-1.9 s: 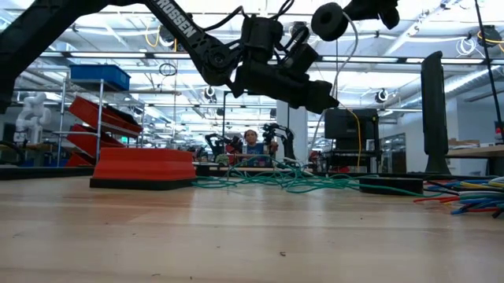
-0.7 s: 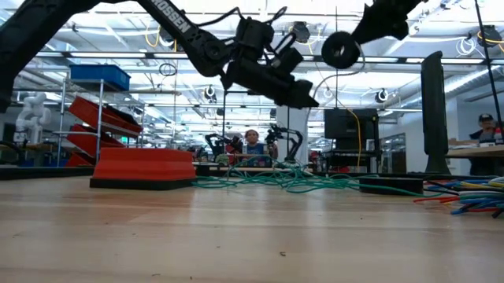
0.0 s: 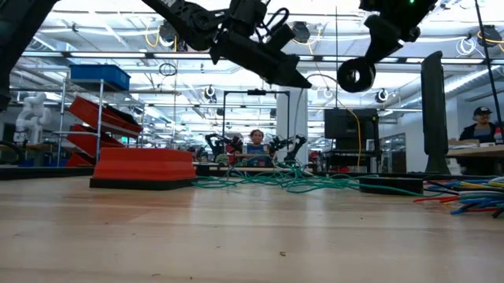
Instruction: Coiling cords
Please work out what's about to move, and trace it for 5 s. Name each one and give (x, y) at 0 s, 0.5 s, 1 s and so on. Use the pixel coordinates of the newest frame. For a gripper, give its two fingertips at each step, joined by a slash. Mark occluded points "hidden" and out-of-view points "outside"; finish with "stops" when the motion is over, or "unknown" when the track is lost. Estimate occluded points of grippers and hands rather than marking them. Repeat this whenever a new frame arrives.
black spool: (356, 75) (343, 90) (329, 87) (320, 72) (328, 68) (330, 77) (329, 78) (329, 95) (329, 107) (329, 103) (325, 91)
white cord: (312, 102) (307, 115) (316, 122) (320, 124) (313, 123) (312, 126) (311, 127) (310, 132) (300, 136) (299, 134) (303, 129)
robot's left gripper: (307, 85)/(307, 85) (320, 72)/(320, 72) (330, 60)/(330, 60) (328, 87)/(328, 87) (316, 93)/(317, 93) (314, 95)/(315, 95) (313, 96)/(313, 96) (310, 101)/(311, 102) (311, 97)/(313, 98) (319, 93)/(321, 93) (328, 76)/(330, 76)
robot's right gripper: (364, 69)/(364, 69) (350, 83)/(350, 83) (334, 84)/(334, 84) (320, 69)/(320, 69) (338, 67)/(338, 67) (340, 74)/(340, 74) (342, 83)/(342, 83) (341, 100)/(341, 100) (342, 117)/(342, 117) (337, 104)/(337, 104) (334, 99)/(334, 99)

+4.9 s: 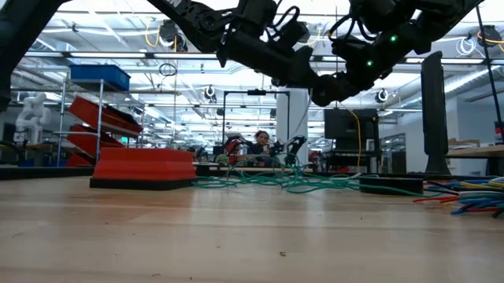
black spool: (324, 90) (325, 94) (330, 90) (335, 85) (339, 81) (331, 76) (322, 67) (320, 70) (325, 86) (337, 109) (340, 130)
white cord: (302, 129) (303, 129) (306, 127) (308, 126) (310, 124) (320, 119) (324, 114) (321, 118) (313, 129) (310, 141) (310, 147)
robot's left gripper: (324, 84)/(326, 84) (325, 86)/(328, 86) (324, 93)/(327, 93) (323, 97)/(325, 96) (322, 99)/(324, 99) (335, 82)/(335, 82) (339, 93)/(339, 93) (326, 108)/(326, 108) (313, 114)/(313, 114) (308, 127)/(308, 128) (318, 126)/(318, 126)
robot's right gripper: (334, 97)/(334, 97) (335, 101)/(335, 101) (342, 87)/(342, 87) (348, 85)/(348, 85) (351, 88)/(351, 88) (339, 86)/(339, 86) (328, 81)/(328, 81) (322, 75)/(322, 75) (328, 93)/(328, 93) (351, 120)/(351, 120) (353, 143)/(353, 143)

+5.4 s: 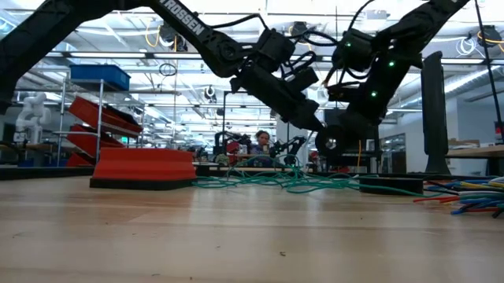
black spool: (332, 141) (325, 136) (319, 131) (316, 127) (314, 128) (310, 128) (313, 103) (317, 84) (322, 77) (316, 70) (313, 61)
white cord: (310, 150) (308, 148) (306, 146) (302, 145) (301, 146) (301, 146) (309, 136) (316, 128) (319, 123) (320, 117) (322, 111)
robot's left gripper: (322, 128)/(322, 128) (315, 128)/(316, 128) (312, 122)/(313, 122) (312, 117)/(314, 118) (316, 121)/(317, 121) (322, 120)/(324, 120) (320, 114)/(326, 113) (328, 101)/(335, 99) (328, 94)/(337, 95) (328, 87)/(336, 85) (325, 78)/(333, 74)
robot's right gripper: (345, 149)/(345, 149) (334, 143)/(334, 143) (329, 133)/(329, 133) (326, 135)/(326, 135) (324, 140)/(324, 140) (318, 139)/(318, 139) (318, 132)/(318, 132) (312, 101)/(312, 101) (307, 91)/(307, 91) (315, 79)/(315, 79) (323, 71)/(323, 71)

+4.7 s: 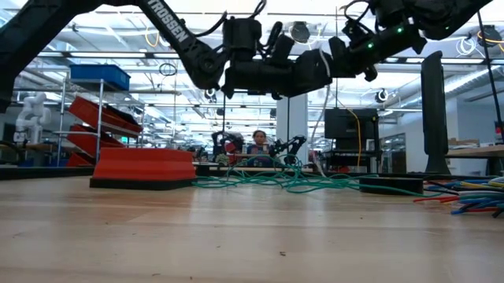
black spool: (312, 65) (313, 59) (315, 52) (314, 49) (313, 46) (312, 46) (313, 48) (330, 65) (343, 94) (341, 118) (330, 124)
white cord: (321, 113) (322, 110) (323, 107) (321, 105) (317, 105) (313, 109) (310, 115) (307, 120) (304, 128) (303, 131) (300, 133)
robot's left gripper: (323, 83)/(331, 79) (325, 77)/(333, 73) (330, 73)/(335, 71) (334, 85)/(337, 84) (328, 93)/(328, 93) (325, 112)/(325, 112) (316, 122)/(316, 122) (313, 122)/(313, 122) stops
robot's right gripper: (321, 76)/(321, 76) (323, 70)/(323, 70) (319, 64)/(319, 64) (317, 62)/(317, 62) (315, 60)/(315, 60) (310, 53)/(310, 53) (315, 64)/(315, 64) (336, 80)/(336, 80) (356, 105)/(356, 105) (350, 123)/(350, 123) (341, 132)/(341, 132)

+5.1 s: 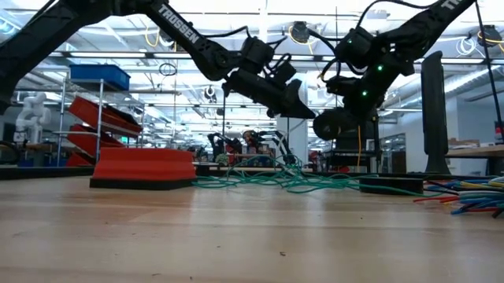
black spool: (328, 125) (317, 118) (314, 101) (316, 78) (316, 56) (327, 50) (338, 58) (342, 68) (346, 75) stops
white cord: (299, 134) (298, 135) (305, 132) (315, 123) (318, 114) (315, 111) (312, 111) (307, 115) (306, 118) (326, 130) (347, 141)
robot's left gripper: (313, 115)/(313, 115) (317, 110)/(318, 109) (319, 109)/(321, 107) (329, 88)/(331, 87) (328, 91)/(329, 90) (325, 91)/(326, 91) (322, 94)/(324, 94) (315, 107)/(316, 107) (309, 117)/(310, 117) (302, 128)/(302, 128) (302, 129)/(303, 129)
robot's right gripper: (339, 133)/(339, 133) (323, 130)/(323, 130) (314, 119)/(314, 119) (311, 91)/(311, 91) (314, 73)/(314, 73) (329, 68)/(329, 68) (340, 74)/(340, 74) (345, 84)/(345, 84) (350, 91)/(350, 91) (354, 95)/(354, 95) (353, 94)/(353, 94)

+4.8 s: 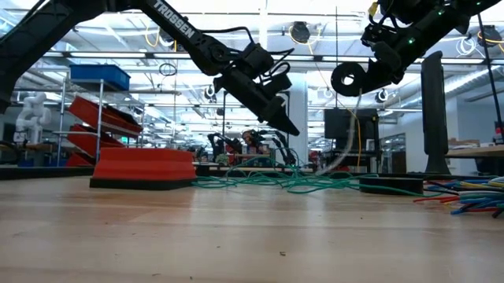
black spool: (348, 79) (348, 78) (346, 76) (345, 74) (344, 73) (346, 75) (359, 89) (370, 103) (365, 123) (346, 133) (339, 133)
white cord: (347, 141) (347, 141) (346, 141) (344, 139) (344, 137) (343, 138) (335, 137) (331, 134) (328, 136) (321, 141) (319, 144)
robot's left gripper: (296, 133)/(297, 133) (317, 127)/(318, 126) (333, 150)/(336, 149) (332, 152)/(337, 153) (333, 154)/(338, 155) (334, 155)/(334, 155) (322, 148)/(322, 148) (321, 130)/(321, 130) stops
robot's right gripper: (354, 95)/(354, 95) (353, 94)/(353, 94) (351, 92)/(351, 92) (350, 90)/(350, 90) (348, 89)/(348, 89) (351, 92)/(351, 92) (366, 105)/(366, 105) (379, 115)/(379, 115) (377, 135)/(377, 135) (356, 144)/(356, 144) (351, 140)/(351, 140)

